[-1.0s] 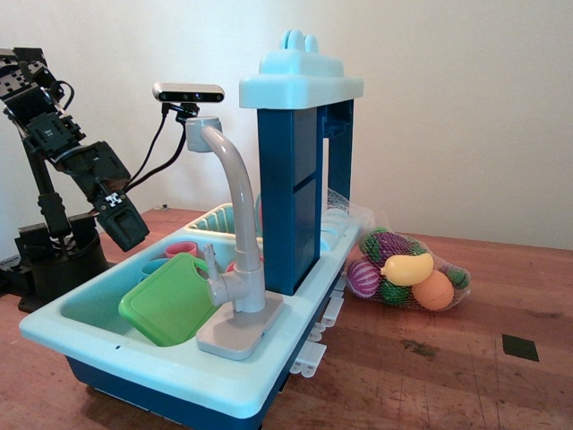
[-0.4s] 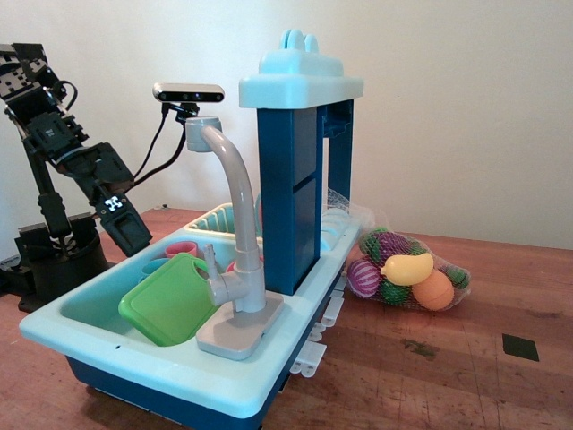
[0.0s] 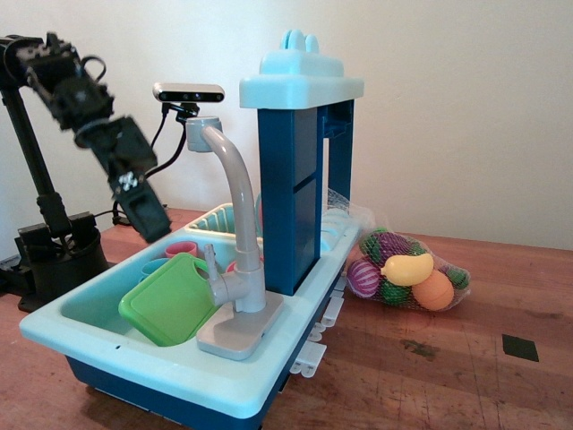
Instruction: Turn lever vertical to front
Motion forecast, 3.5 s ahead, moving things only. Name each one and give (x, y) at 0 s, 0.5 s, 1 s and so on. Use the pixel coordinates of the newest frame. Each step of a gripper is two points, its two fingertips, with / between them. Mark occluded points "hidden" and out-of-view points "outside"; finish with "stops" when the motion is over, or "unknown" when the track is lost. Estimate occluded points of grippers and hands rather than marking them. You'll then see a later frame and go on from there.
black robot gripper: (159, 238)/(163, 228) (192, 230)/(195, 219) (214, 240)/(217, 226) (217, 262)/(220, 249) (211, 270)/(217, 260) (180, 251)/(185, 242) (129, 236)/(134, 229) (119, 220)/(123, 213)

